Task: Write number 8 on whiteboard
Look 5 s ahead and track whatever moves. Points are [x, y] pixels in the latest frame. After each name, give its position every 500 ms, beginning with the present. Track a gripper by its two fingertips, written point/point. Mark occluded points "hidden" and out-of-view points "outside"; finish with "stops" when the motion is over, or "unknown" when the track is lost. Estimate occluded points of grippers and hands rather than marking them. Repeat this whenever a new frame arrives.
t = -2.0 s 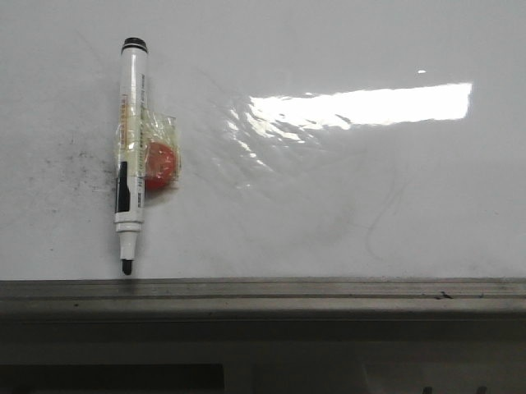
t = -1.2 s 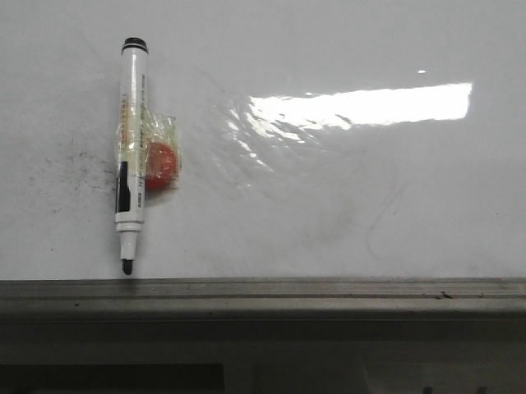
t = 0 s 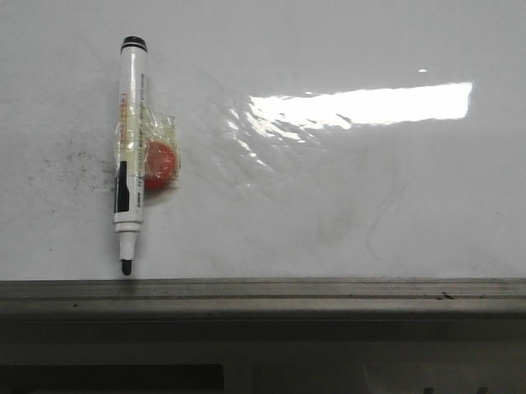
white marker with taped red magnet: [134, 154] [134, 154] [134, 154] [134, 154] [134, 154] [134, 154] [134, 154] [136, 154] [149, 149] [204, 127] [269, 108]
left black gripper: outside outside outside outside outside [20, 98]/[2, 94] [128, 182]/[103, 174] [167, 191]/[143, 186] [156, 209]/[145, 200] [191, 207]/[179, 189] [229, 200]/[216, 167]

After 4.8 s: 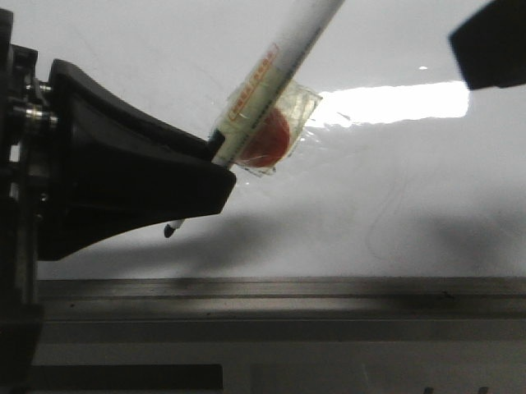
white marker with taped red magnet: [263, 102] [277, 117] [275, 135] [256, 0] [252, 10] [241, 89] [265, 0] [205, 0] [211, 45] [209, 46] [207, 48]
left black gripper: [228, 193]/[214, 164] [232, 210]/[220, 172] [210, 218]/[179, 152] outside outside outside outside outside [125, 141]/[95, 105] [168, 145]/[142, 119] [210, 149]/[189, 133]
right black gripper: [460, 62]/[497, 67] [238, 61]/[284, 67] [261, 80]/[292, 84] outside outside [220, 31]/[261, 34] outside outside outside outside outside

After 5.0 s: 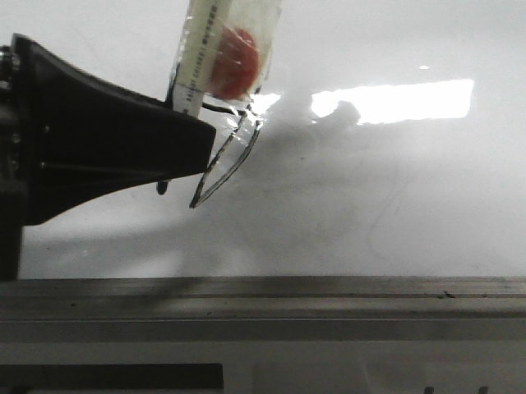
white marker with taped red magnet: [207, 48] [144, 76] [100, 86] [91, 81] [104, 100] stops
left black gripper: [210, 149]/[189, 133] [157, 162]/[100, 112] [120, 162]/[42, 89] [113, 156]/[37, 75] [123, 161]/[36, 72] [55, 69]/[24, 75] outside outside outside outside outside

